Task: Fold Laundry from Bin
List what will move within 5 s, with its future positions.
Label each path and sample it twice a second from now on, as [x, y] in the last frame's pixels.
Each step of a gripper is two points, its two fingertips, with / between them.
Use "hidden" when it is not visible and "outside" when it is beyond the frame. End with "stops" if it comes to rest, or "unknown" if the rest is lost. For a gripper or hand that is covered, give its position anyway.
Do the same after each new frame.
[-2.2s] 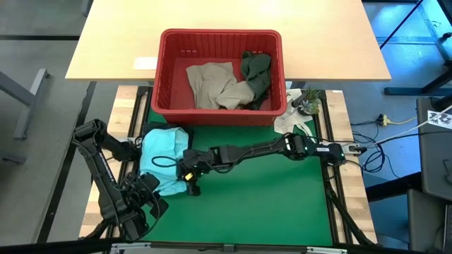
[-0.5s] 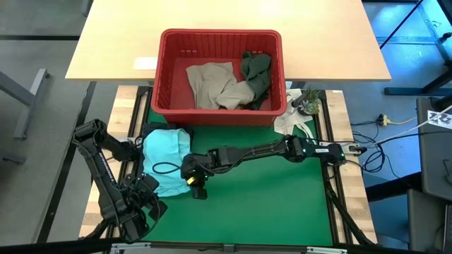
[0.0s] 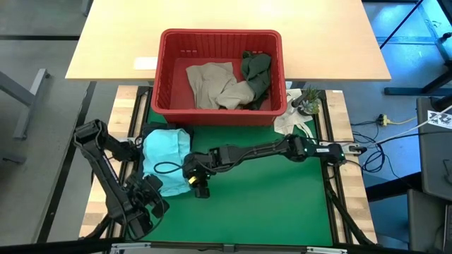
robot's left gripper: [155, 185]/[159, 190] [158, 185]/[162, 189] [162, 189]/[162, 190] [163, 197]/[163, 197] [163, 204]/[163, 204] [168, 194]/[168, 194] [168, 190]/[170, 193] [162, 190]/[167, 197] [164, 192]/[167, 197] stops
robot's right gripper: [190, 185]/[190, 177] [185, 184]/[184, 176] [184, 184]/[183, 176] [174, 181]/[173, 173] [181, 173]/[181, 167] [187, 173]/[187, 166] [182, 171]/[182, 164] [188, 176]/[188, 169] [191, 178]/[191, 171] [191, 172]/[193, 166] [190, 179]/[191, 173]

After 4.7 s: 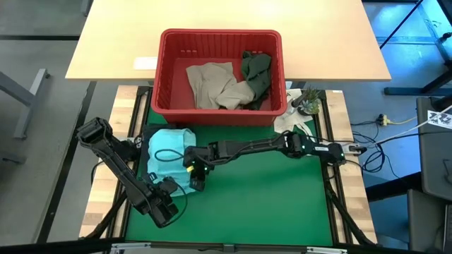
robot's left gripper: [165, 192]/[168, 197] [166, 192]/[169, 197] [166, 192]/[169, 197] [166, 194]/[169, 199] [160, 189]/[163, 194] [158, 189]/[161, 193] [156, 190]/[159, 194] [155, 190]/[158, 195] [163, 187]/[166, 192] [167, 185]/[170, 190] [170, 184]/[173, 189]
robot's right gripper: [191, 179]/[192, 173] [189, 181]/[191, 175] [187, 182]/[189, 176] [191, 184]/[191, 183] [199, 188]/[199, 188] [197, 179]/[197, 178] [204, 175]/[204, 175] [203, 178]/[203, 173] [194, 161]/[195, 154] [187, 141]/[189, 135] [184, 140]/[187, 135]

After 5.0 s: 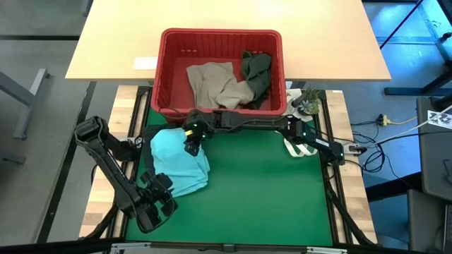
robot's left gripper: [170, 184]/[173, 189] [173, 185]/[176, 189] [170, 185]/[173, 189] [169, 186]/[172, 190] [168, 188]/[171, 192] [164, 182]/[167, 187] [164, 181]/[166, 186] [163, 176]/[166, 181] [158, 158]/[163, 161] [156, 149]/[160, 152] [154, 142]/[154, 142]
robot's right gripper: [184, 140]/[187, 135] [184, 137]/[184, 137] [187, 126]/[187, 126] [185, 130]/[186, 128] [184, 127]/[186, 122] [172, 137]/[174, 131] [179, 134]/[181, 129] [182, 137]/[184, 131] [174, 150]/[175, 144] [182, 181]/[182, 174] [172, 189]/[172, 182]

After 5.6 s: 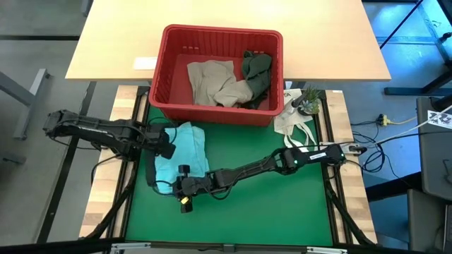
light blue folded shirt: [180, 160] [181, 163] [182, 167] [182, 167] [183, 167] [184, 171] stops
black folded garment: [171, 155] [172, 158] [173, 163] [174, 163] [174, 164] [175, 168] stops
robot's left gripper: [164, 149]/[164, 149] [163, 142]/[163, 142] [165, 138]/[165, 138] [161, 148]/[161, 148] [159, 154]/[159, 154] [158, 147]/[158, 147] [166, 140]/[166, 140] [172, 145]/[172, 145] [166, 154]/[167, 155] [162, 146]/[169, 151] [160, 154]/[166, 158]
robot's right gripper: [169, 190]/[169, 183] [177, 191]/[177, 185] [179, 198]/[179, 191] [171, 199]/[170, 193] [173, 200]/[172, 193] [183, 208]/[182, 202] [180, 207]/[179, 201] [193, 193]/[191, 187] [201, 180]/[199, 174] [211, 171]/[209, 165] [212, 162]/[210, 156]

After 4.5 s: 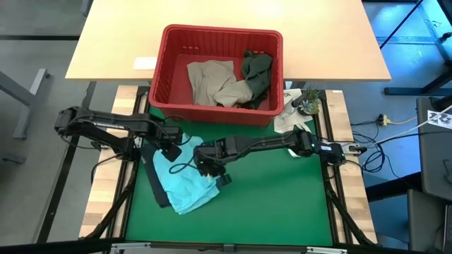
light blue folded shirt: [184, 174] [184, 174] [184, 174] [183, 173] [180, 170] [179, 167] [179, 165] [177, 165] [174, 167] stops
robot's left gripper: [162, 146]/[169, 151] [160, 154]/[166, 158] [162, 158]/[167, 161] [165, 159]/[166, 160] [154, 147]/[154, 147] [153, 142]/[153, 142] [156, 138]/[156, 138] [153, 138]/[153, 138] [144, 144]/[144, 144] [143, 143]/[148, 146] [149, 136]/[156, 139]
robot's right gripper: [211, 171]/[209, 165] [212, 162]/[210, 156] [211, 162]/[209, 156] [210, 162]/[208, 156] [210, 162]/[208, 156] [209, 162]/[207, 156] [209, 162]/[207, 156] [209, 162]/[207, 156] [208, 162]/[206, 156] [206, 162]/[204, 156] [200, 149]/[198, 143]

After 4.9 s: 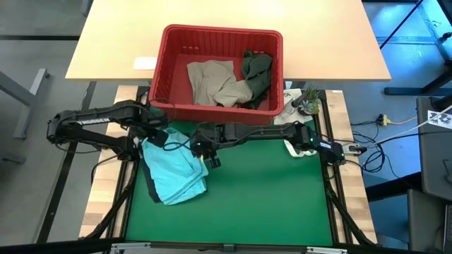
robot's left gripper: [147, 136]/[153, 139] [164, 141]/[170, 145] [167, 151]/[172, 155] [168, 161]/[172, 165] [172, 175]/[175, 180] [177, 188]/[178, 190] [177, 192]/[177, 192] [175, 191]/[175, 192] [178, 198]/[178, 198] [179, 195]/[179, 196] [165, 199]/[165, 199]
robot's right gripper: [200, 151]/[199, 145] [195, 146]/[193, 141] [196, 132]/[194, 127] [197, 133]/[195, 127] [187, 149]/[186, 143] [189, 153]/[187, 147] [193, 155]/[192, 149] [192, 147]/[191, 141] [196, 174]/[194, 168] [206, 181]/[204, 175] [196, 183]/[195, 177]

